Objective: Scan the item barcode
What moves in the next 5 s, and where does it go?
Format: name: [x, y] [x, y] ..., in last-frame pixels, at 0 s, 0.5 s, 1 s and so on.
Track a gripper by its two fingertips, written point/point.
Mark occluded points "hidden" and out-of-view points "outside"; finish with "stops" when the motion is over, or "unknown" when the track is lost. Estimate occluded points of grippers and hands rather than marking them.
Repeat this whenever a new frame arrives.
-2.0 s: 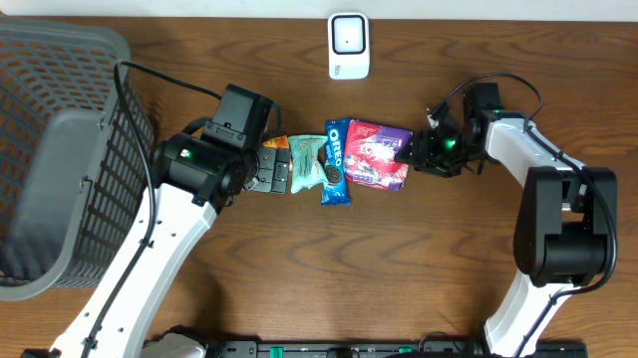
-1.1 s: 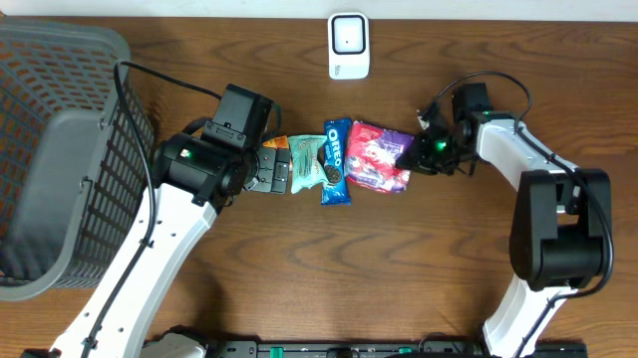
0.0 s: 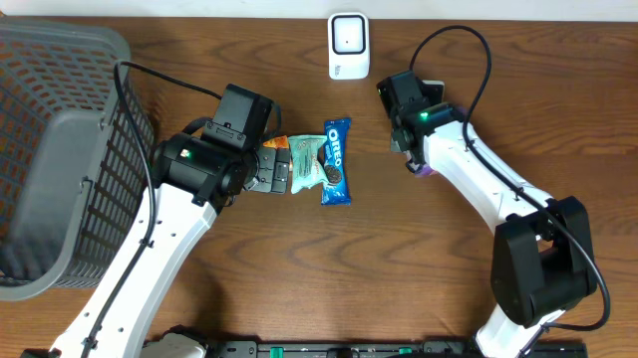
purple and red soft pack: [437, 141] [434, 144] [434, 144] [441, 126] [441, 124] [437, 132] [437, 132] [444, 131] [449, 132] stops
blue Oreo packet: [336, 161] [336, 161] [336, 161] [336, 161] [336, 161] [336, 161] [336, 161] [336, 161] [336, 161] [337, 161] [353, 160]
robot's right gripper: [415, 134]/[432, 136] [452, 108]/[503, 117] [445, 146]/[468, 159] [449, 140]/[449, 140] [449, 122]/[466, 136] [456, 120]/[482, 137] [396, 119]/[396, 119] [415, 116]/[415, 116] [370, 130]/[386, 133] [337, 145]/[353, 149] [341, 160]/[341, 160]

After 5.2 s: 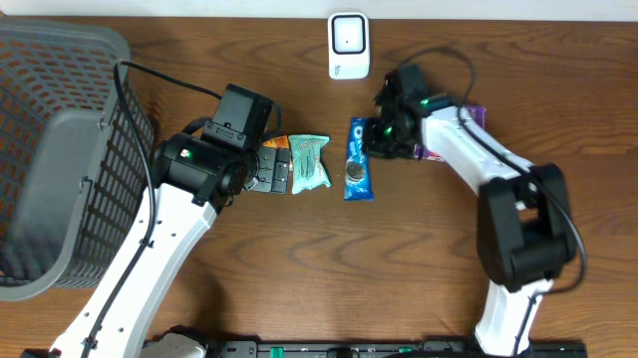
blue Oreo packet: [359, 159] [361, 157] [362, 154] [396, 131] [392, 137] [391, 142] [391, 142] [370, 138] [369, 148] [373, 157] [373, 157]
robot's right gripper: [363, 149]/[363, 149] [367, 136]/[399, 137] [361, 159]/[361, 159] [404, 114]/[404, 114] [356, 156]/[368, 151] [387, 119]/[401, 116] [376, 141]/[391, 139] [352, 138]/[352, 138] [357, 154]/[367, 158] [348, 134]/[363, 131] [350, 148]/[368, 143]

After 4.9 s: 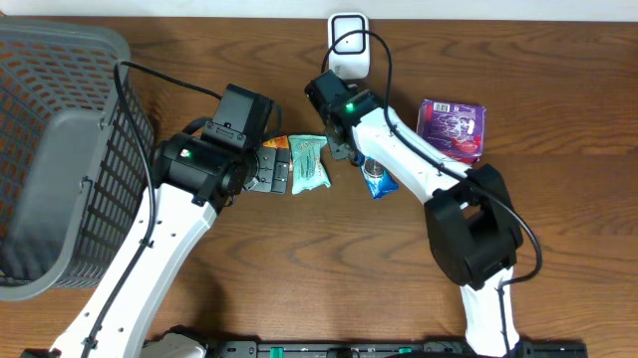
blue Oreo packet: [373, 157] [373, 157] [374, 154] [372, 154] [370, 157] [370, 158] [374, 154] [386, 142] [399, 128] stops
robot's right gripper: [349, 144]/[366, 139] [355, 158]/[379, 150] [373, 155]/[373, 155] [348, 133]/[348, 133] [362, 150]/[374, 156] [367, 126]/[387, 128] [361, 140]/[373, 141] [395, 116]/[395, 116] [389, 118]/[401, 120] [341, 134]/[370, 136] [308, 148]/[336, 148]

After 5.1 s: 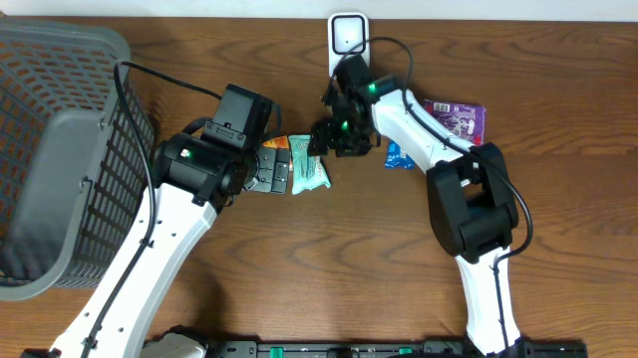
mint green packet: [309, 163] [315, 167] [374, 135] [342, 149] [330, 154] [335, 151] [341, 138] [345, 121] [351, 118] [358, 135] [358, 135]
robot's right gripper: [308, 153]/[333, 154] [317, 163]/[317, 163] [379, 114]/[380, 114] [334, 143]/[343, 139] [341, 121]/[357, 117] [314, 150]/[331, 144] [331, 151]/[350, 145] [340, 139]/[340, 139] [340, 124]/[342, 126] [365, 118]/[382, 126] [355, 125]/[355, 125]

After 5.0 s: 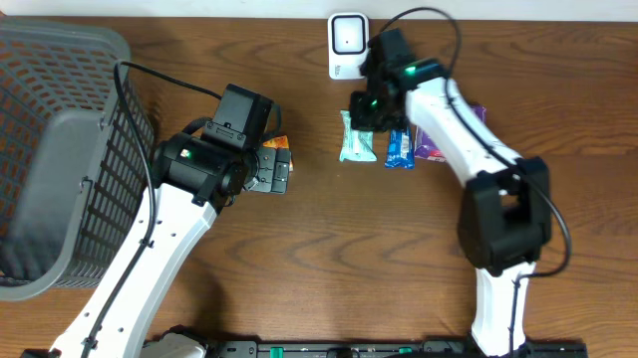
small orange pack: [277, 153] [277, 153] [277, 153] [277, 153] [295, 140] [306, 132] [313, 128] [319, 124] stops
robot's right gripper: [355, 125]/[355, 125] [351, 135]/[364, 135] [305, 120]/[327, 121] [272, 154]/[289, 155] [284, 150]/[284, 150] [317, 134]/[317, 134] [328, 124]/[332, 126] [322, 127]/[337, 132] [397, 96]/[449, 100] [455, 113]/[504, 125] [481, 118]/[526, 135]

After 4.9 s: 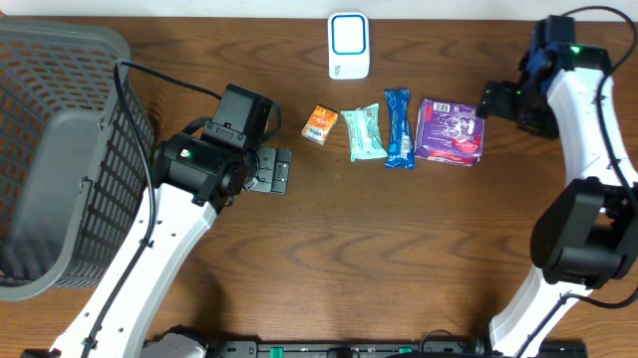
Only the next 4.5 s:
purple and red soft pack: [450, 132] [450, 132] [450, 132] [450, 132] [449, 132] [457, 124] [474, 112] [477, 117] [443, 125] [443, 125]
robot's right gripper: [482, 115]/[528, 131] [473, 122]/[517, 139] [466, 124]/[509, 139] [455, 132]/[493, 144] [460, 146]/[465, 149] [469, 139]/[469, 139] [519, 109]/[519, 109] [455, 136]/[472, 131] [440, 87]/[486, 90] [475, 108]/[520, 123]

